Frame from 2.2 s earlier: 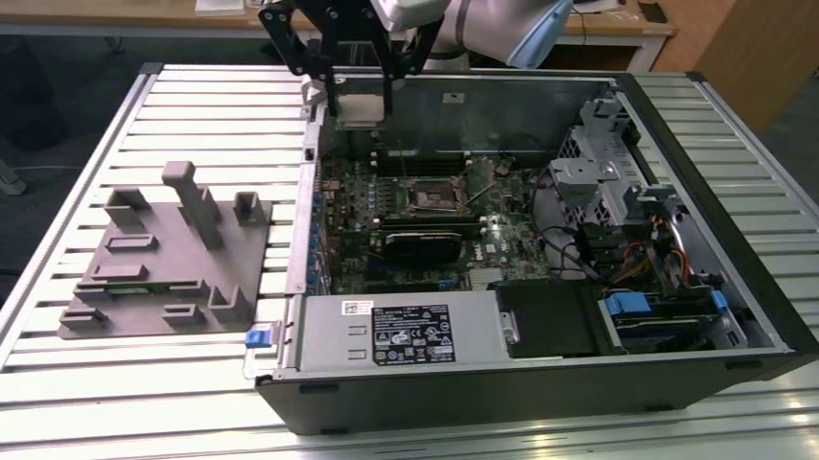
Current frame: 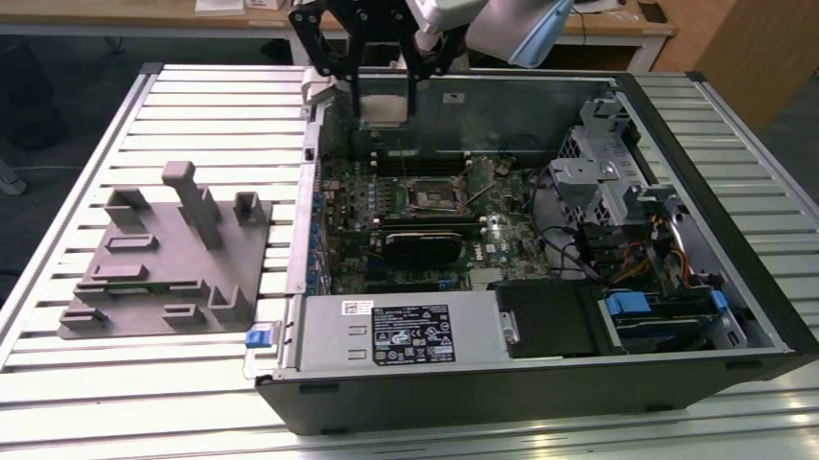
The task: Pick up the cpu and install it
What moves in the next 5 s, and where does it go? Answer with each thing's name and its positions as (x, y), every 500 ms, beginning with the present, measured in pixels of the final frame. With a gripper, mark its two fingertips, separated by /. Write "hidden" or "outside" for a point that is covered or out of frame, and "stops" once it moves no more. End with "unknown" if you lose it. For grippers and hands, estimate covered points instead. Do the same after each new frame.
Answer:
cpu with gray grip block: (383, 112) (386, 112) (390, 112) (394, 111) (399, 109) (403, 107) (408, 106) (413, 102) (422, 96) (430, 91) (438, 88)
gripper: (406, 119)/(361, 119) (409, 119)/(365, 119) (413, 119)/(368, 119) (417, 119)/(372, 119) (420, 119)/(375, 119) (423, 119)/(379, 119) (428, 116)/(384, 117) (434, 109)/(390, 110) (441, 103)/(399, 104) (448, 99)/(406, 99) (456, 96)/(414, 96)

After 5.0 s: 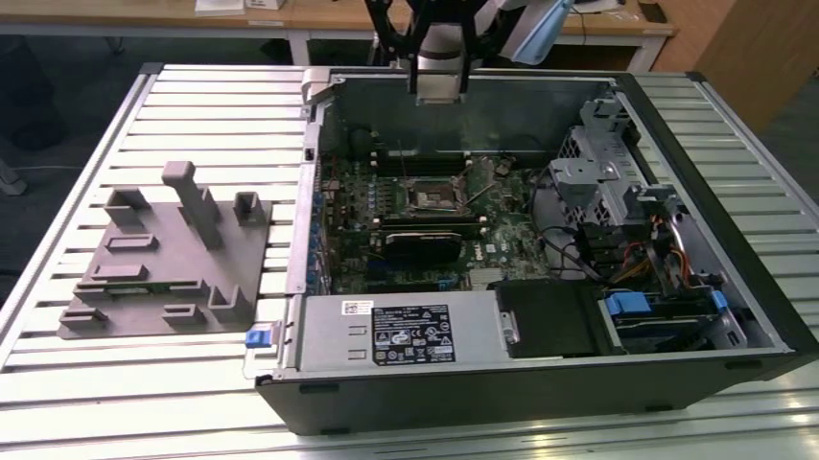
gripper: (456, 96)/(414, 96) (467, 94)/(425, 95) (471, 95)/(430, 95) (472, 95)/(431, 95) (473, 96)/(432, 94) (473, 97)/(432, 94) (474, 98)/(433, 93) stops

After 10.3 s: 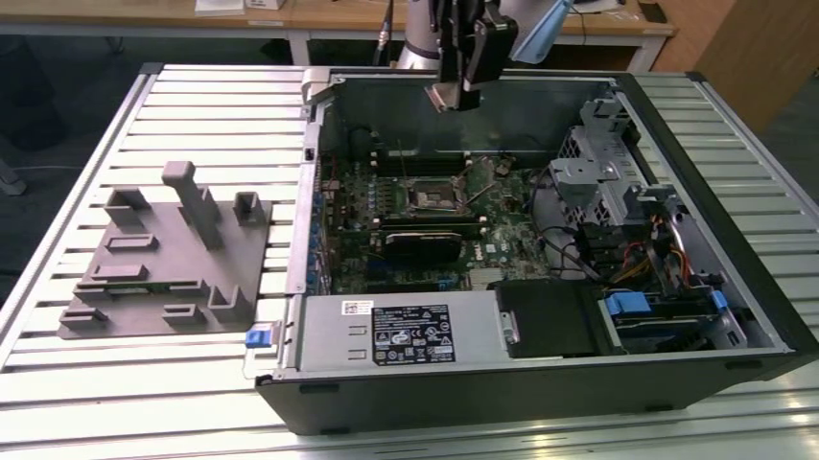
cpu with gray grip block: (452, 96) (452, 97) (453, 98) (453, 98) (454, 99) (453, 101) (452, 102) (450, 103) (449, 109) (448, 114) (447, 120)
gripper: (465, 115)/(450, 91) (464, 116)/(451, 92) (462, 117)/(452, 92) (460, 118)/(453, 93) (458, 120)/(454, 95) (457, 122)/(454, 97) (458, 124)/(452, 100) (455, 123)/(449, 99) (453, 126)/(448, 103) (452, 132)/(447, 108) (451, 137)/(445, 113)

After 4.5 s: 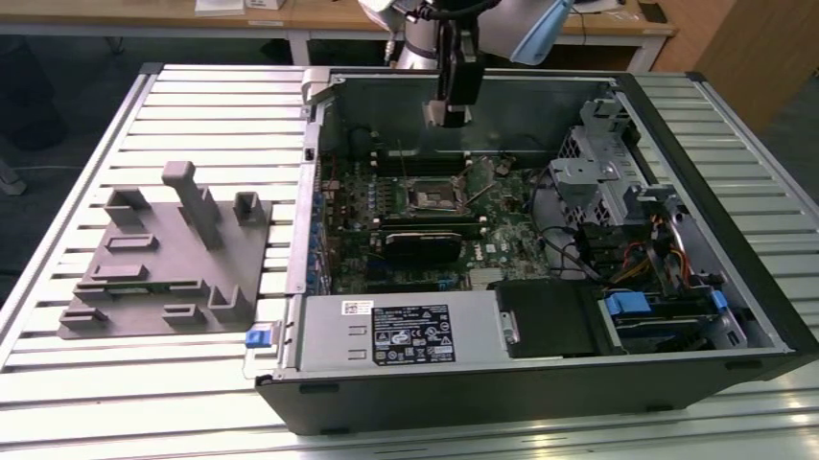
cpu with gray grip block: (448, 114) (447, 120) (446, 125) (445, 130) (443, 132) (442, 136) (441, 141) (439, 146) (439, 149) stops
gripper: (452, 132)/(447, 108) (451, 137)/(445, 113) (450, 143)/(445, 119) (449, 147)/(444, 124) (447, 149)/(443, 126) (446, 152)/(442, 129) (445, 157)/(441, 134) (445, 162)/(440, 140) (444, 167)/(439, 144) stops

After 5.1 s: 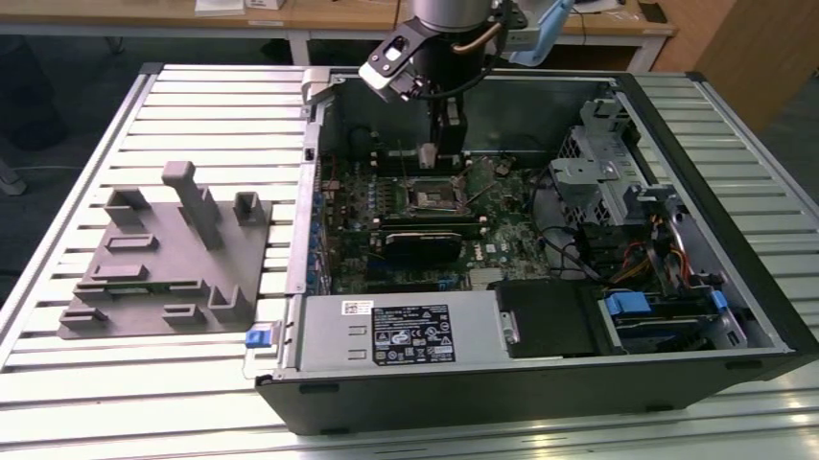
cpu with gray grip block: (438, 156) (437, 159) (437, 163) (437, 167) (437, 170) (437, 174) (437, 178) (437, 182) (437, 186) stops
gripper: (442, 171)/(438, 148) (441, 175)/(437, 153) (441, 179)/(437, 156) (441, 182)/(437, 160) (442, 184)/(439, 162) (443, 188)/(439, 166) (442, 192)/(438, 170) (441, 196)/(438, 174) (441, 200)/(437, 178) stops

